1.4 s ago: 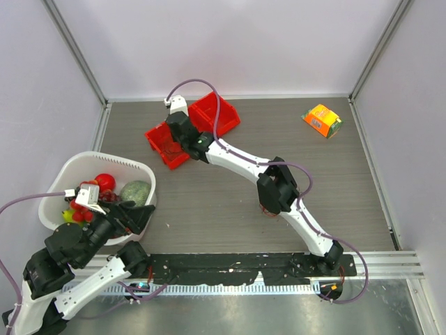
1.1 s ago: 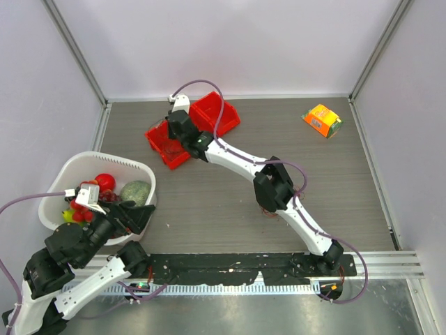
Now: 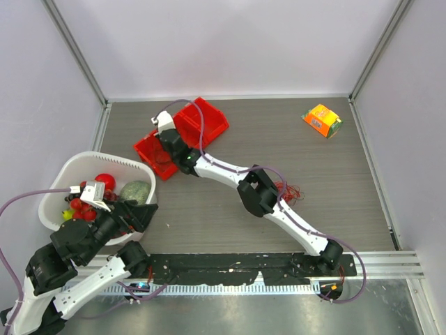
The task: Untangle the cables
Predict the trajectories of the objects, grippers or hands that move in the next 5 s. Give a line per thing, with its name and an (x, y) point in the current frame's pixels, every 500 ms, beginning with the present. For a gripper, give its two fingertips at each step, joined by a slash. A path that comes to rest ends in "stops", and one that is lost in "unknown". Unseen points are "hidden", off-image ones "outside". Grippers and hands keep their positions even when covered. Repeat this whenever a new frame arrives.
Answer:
red three-compartment bin: (181, 138) (187, 134) (192, 130) (197, 126) (197, 126) (197, 126) (200, 127) (201, 133) stops
thin brown cable: (161, 152) (167, 150) (173, 147) (179, 145) (180, 146) (180, 145) (184, 145) (179, 148) stops
robot's left gripper: (137, 201)/(157, 204) (138, 201)/(157, 204) (138, 201)/(157, 204) (139, 200)/(158, 204) (139, 200)/(159, 203) (139, 200)/(159, 203) (139, 200)/(159, 203) (140, 200)/(160, 203) (140, 200)/(160, 203) (160, 199)/(181, 203) (201, 209)/(218, 211)
robot's right gripper: (165, 135)/(165, 135) (162, 141)/(162, 141) (167, 140)/(167, 140) (181, 142)/(184, 141) (178, 138)/(190, 133) (199, 116)/(203, 115) (207, 126)/(207, 126) (206, 141)/(206, 141) (220, 135)/(229, 133) (282, 184)/(295, 189) (268, 192)/(279, 198)

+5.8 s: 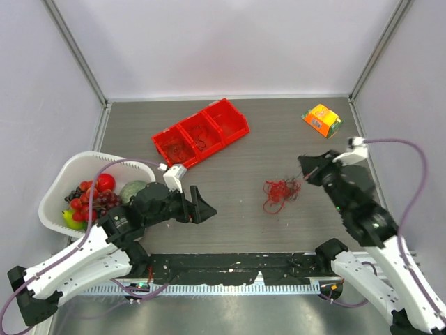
thin black cable: (290, 187) (313, 170) (280, 202) (226, 221) (222, 223) (223, 224) (230, 218) (230, 203) (211, 184) (194, 174) (186, 176)
thin black cable: (291, 186) (321, 164) (286, 197) (234, 218) (231, 219) (230, 220) (237, 216) (249, 210) (257, 201) (244, 200) (210, 209)
robot's left gripper: (199, 208)/(215, 210) (199, 206)/(215, 209) (196, 203)/(210, 206) (192, 203)/(209, 205) (201, 213)/(214, 214) (213, 216)/(220, 217) (219, 212)/(219, 212) (191, 189)/(191, 189) (146, 165)/(147, 165) (109, 157)/(109, 157) (148, 159)/(148, 159)
robot's right gripper: (300, 157)/(300, 157) (338, 125)/(339, 125) (264, 152)/(264, 152) (240, 203)/(241, 203) (252, 203)/(261, 201) (234, 213)/(243, 211) (236, 218)/(245, 216) (258, 204)/(271, 204) (277, 197)/(293, 199) (291, 186)/(307, 191) (220, 223)/(232, 214)

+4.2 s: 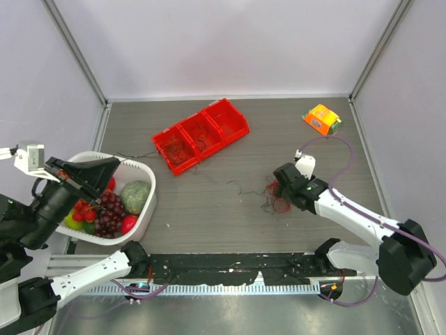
thin black cable: (199, 173) (191, 175) (182, 177) (185, 173) (193, 165) (191, 161) (182, 159) (130, 138) (127, 145) (211, 158) (231, 207)
thin black cable: (261, 195) (227, 205) (194, 214) (182, 216) (188, 213) (188, 208) (207, 197) (284, 174) (307, 172) hidden hidden
robot's left gripper: (119, 158)/(119, 158) (131, 160)/(131, 160) (143, 146)/(143, 146) (161, 126)/(161, 126) (169, 121)/(169, 121) (161, 122)/(161, 122) (135, 124)/(135, 124) (57, 126)/(57, 126) (96, 124)/(96, 124) (167, 116)/(167, 116) (215, 197)/(215, 197)
robot's right gripper: (283, 191)/(299, 195) (271, 190)/(287, 191) (209, 227)/(221, 218) (209, 219)/(222, 212) (196, 219)/(207, 215) (192, 200)/(193, 200) (220, 192)/(220, 192) (295, 176)/(295, 176) (310, 175)/(310, 175) (287, 171)/(289, 171) (284, 172)/(287, 173)

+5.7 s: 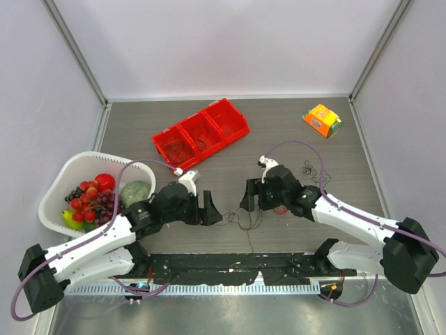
thin black cable: (242, 221) (234, 221) (229, 212) (219, 185) (214, 150) (203, 142) (204, 143) (205, 143) (205, 140) (203, 137) (203, 135)
robot's left gripper: (204, 215)/(221, 216) (180, 200)/(200, 203) (163, 198)/(185, 203) (143, 200)/(164, 205) (133, 204)/(152, 209) (136, 203)/(156, 208) stops
robot's right gripper: (241, 205)/(257, 202) (243, 213)/(263, 214) (253, 212)/(254, 212) (241, 161)/(241, 161) (228, 122)/(228, 122) (212, 113)/(212, 113) (205, 130)/(205, 130) (199, 133)/(206, 131) (200, 128)/(217, 126) (200, 146)/(214, 151) (198, 143)/(200, 144)

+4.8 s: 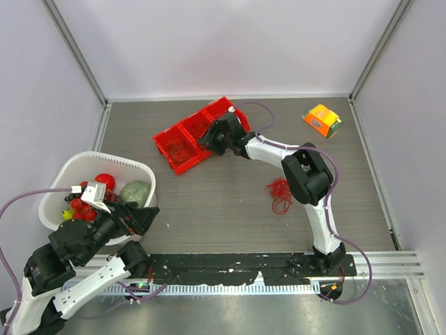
robot's right gripper: (198, 144)/(206, 149) (199, 138)/(199, 138) (195, 137)/(197, 138) (208, 123)/(224, 125) (253, 133)/(268, 136) (230, 125)/(237, 127) (228, 125)/(232, 126) (228, 124)/(228, 124) (204, 123)/(205, 123) (209, 139)/(209, 139) (210, 138)/(217, 138)

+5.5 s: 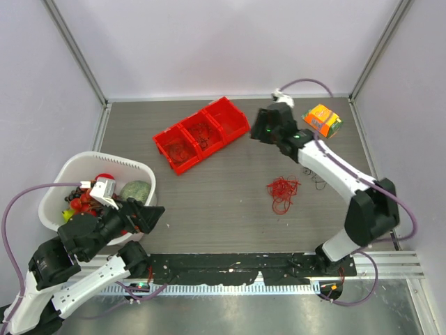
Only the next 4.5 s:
thin black cable: (316, 174) (314, 174) (311, 174) (309, 174) (309, 173) (305, 167) (257, 174) (219, 186) (213, 195) (212, 190)
robot's left gripper: (143, 202)/(164, 207) (145, 203)/(166, 208) (146, 203)/(167, 208) (147, 203)/(168, 208) (147, 203)/(168, 208) (147, 203)/(168, 207) (168, 203)/(184, 208) (193, 197)/(207, 199) (206, 194)/(207, 194) (193, 192)/(193, 192)
robot's right gripper: (252, 131)/(264, 134) (314, 166)/(329, 176) (312, 171)/(313, 172) (293, 151)/(293, 151) (306, 157)/(318, 165) (304, 166)/(304, 167) (249, 151)/(249, 151) (220, 189)/(220, 189) (216, 195)/(216, 195) (225, 186)/(225, 186)

